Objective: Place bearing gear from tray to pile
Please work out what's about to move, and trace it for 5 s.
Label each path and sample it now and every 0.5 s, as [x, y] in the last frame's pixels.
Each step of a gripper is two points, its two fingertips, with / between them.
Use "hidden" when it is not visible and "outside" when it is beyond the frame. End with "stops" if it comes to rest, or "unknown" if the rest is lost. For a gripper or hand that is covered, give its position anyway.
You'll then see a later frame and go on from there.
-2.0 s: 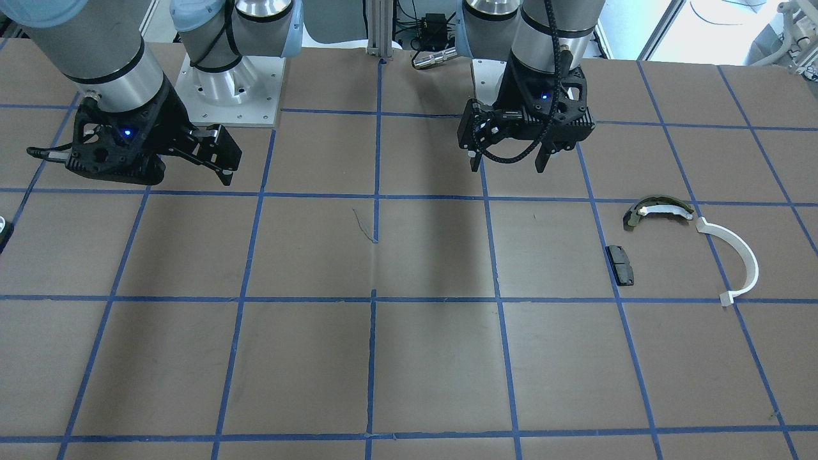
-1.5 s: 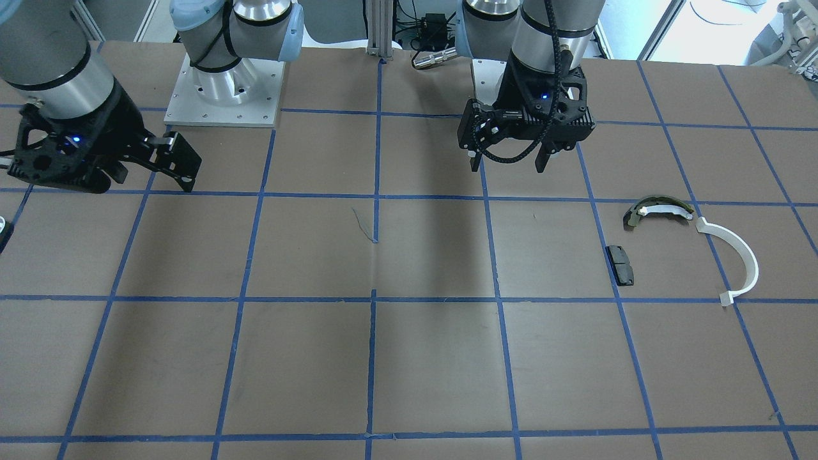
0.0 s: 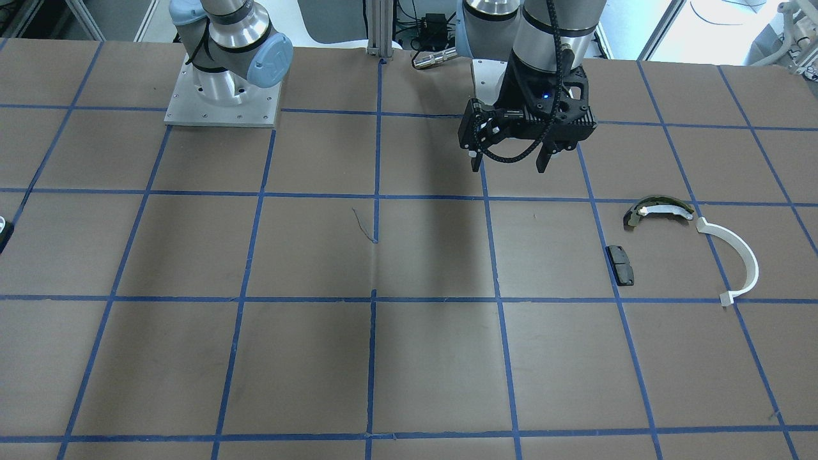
robot's right gripper: outside outside outside outside outside outside outside outside outside [30, 273]/[18, 272] [130, 266]/[118, 264]

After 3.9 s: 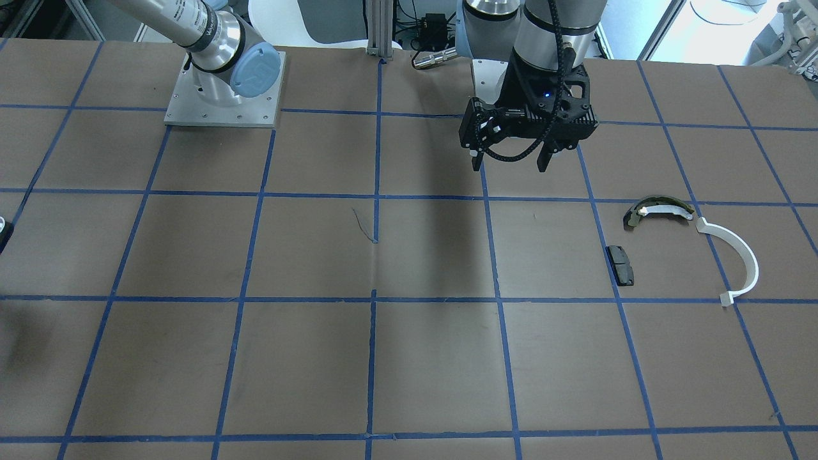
robot's left gripper: [537, 168]/[478, 167] [537, 168]/[478, 167] [537, 168]/[478, 167] [537, 168]/[478, 167] [537, 168]/[478, 167] [537, 168]/[478, 167] [537, 168]/[478, 167] [537, 168]/[477, 167] [533, 179]/[474, 178] [501, 214]/[448, 214] [453, 243]/[406, 245]
robot's right gripper: outside [20, 273]/[8, 272] [120, 267]/[108, 265] [208, 257]/[197, 254] [314, 245]/[303, 242] [380, 242]/[369, 239] [402, 239]/[392, 237] [408, 245]/[390, 241] [386, 267]/[346, 257] [261, 273]/[216, 264] [113, 259]/[65, 253]

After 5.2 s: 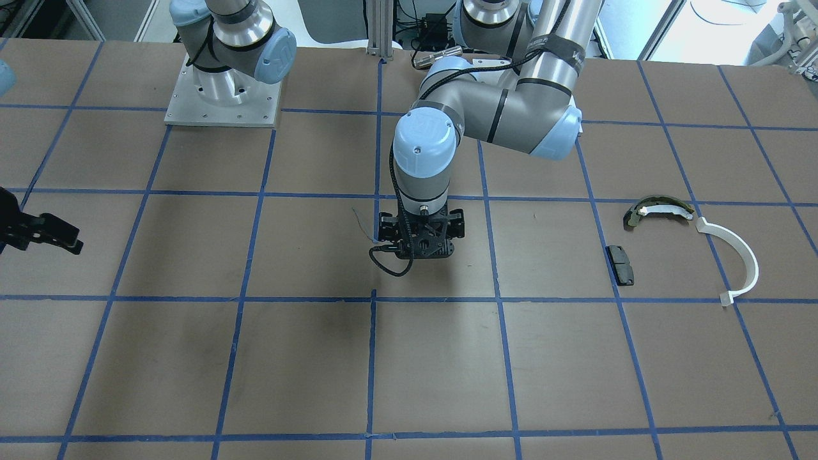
robot's left gripper: [443, 244]/[398, 246] [433, 250]/[391, 251] [425, 251]/[385, 252] [416, 254]/[389, 254] [410, 255]/[396, 255] [466, 264]/[450, 264] [568, 275]/[552, 275] [645, 272]/[630, 273] [671, 269]/[657, 270] [688, 266]/[659, 269] [690, 247]/[644, 253]
robot's right gripper: [79, 249]/[29, 245] [5, 235]/outside outside outside outside outside outside outside outside outside [57, 285]/[43, 284]

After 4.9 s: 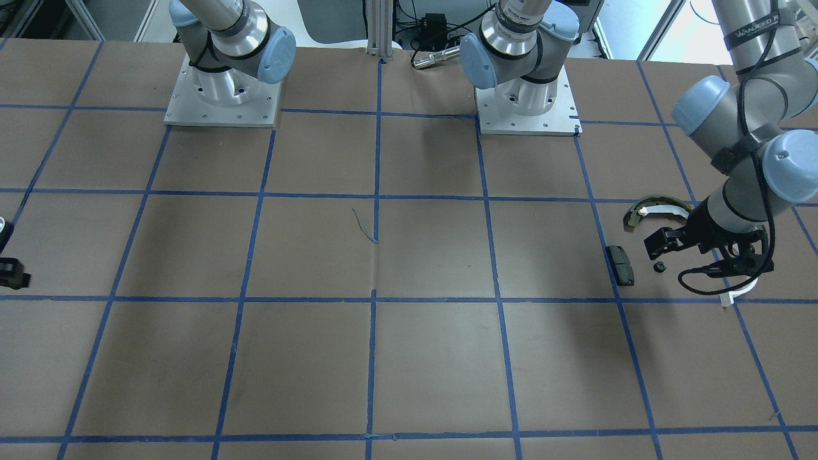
robot's left gripper: [696, 252]/[650, 257] [648, 218]/[597, 226] [599, 169]/[540, 175] [589, 159]/[530, 163] [588, 161]/[529, 165] [588, 165]/[529, 169] [536, 195]/[479, 196] [446, 239]/[398, 241] [421, 249]/[378, 250] [411, 257]/[371, 257] [404, 260]/[378, 260]
robot's right gripper: [24, 279]/[10, 279] [212, 290]/[199, 288] [323, 275]/[312, 273] [383, 256]/[372, 255] [396, 249]/[383, 247] [388, 262]/[346, 256] [296, 255]/[244, 251] [235, 209]/[176, 202] [223, 197]/[164, 189] [224, 201]/[165, 193] [225, 204]/[166, 195]

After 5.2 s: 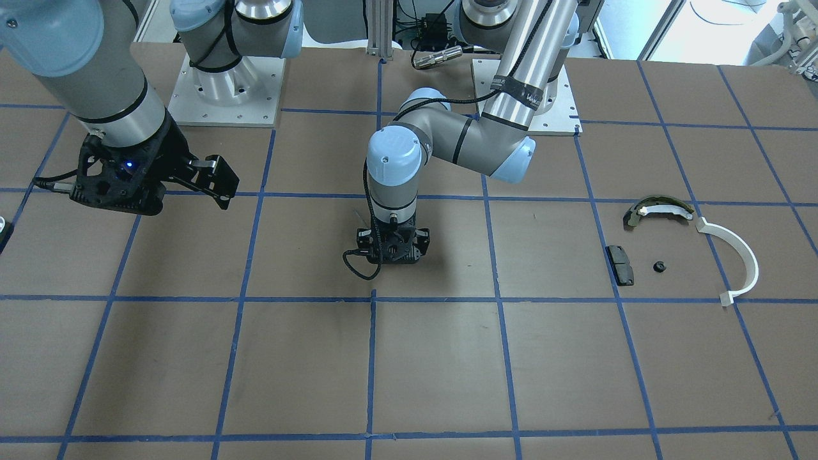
robot's left gripper: [400, 261]/[384, 261] [412, 264]/[397, 264] [515, 281]/[500, 282] [624, 280]/[609, 280] [679, 274]/[664, 273] [683, 274]/[669, 273] [694, 272]/[673, 271] [716, 264]/[670, 262] [684, 249]/[628, 252] [629, 210]/[564, 211] [590, 183]/[526, 181]
robot's right gripper: [225, 204]/[166, 195] [225, 204]/[166, 195] [225, 204]/[165, 195] [224, 204]/[165, 196] [224, 204]/[165, 195] [225, 204]/[166, 195] [225, 204]/[166, 195] [226, 204]/[167, 196] [225, 203]/[167, 195] [223, 187]/[162, 179] [222, 180]/[160, 173]

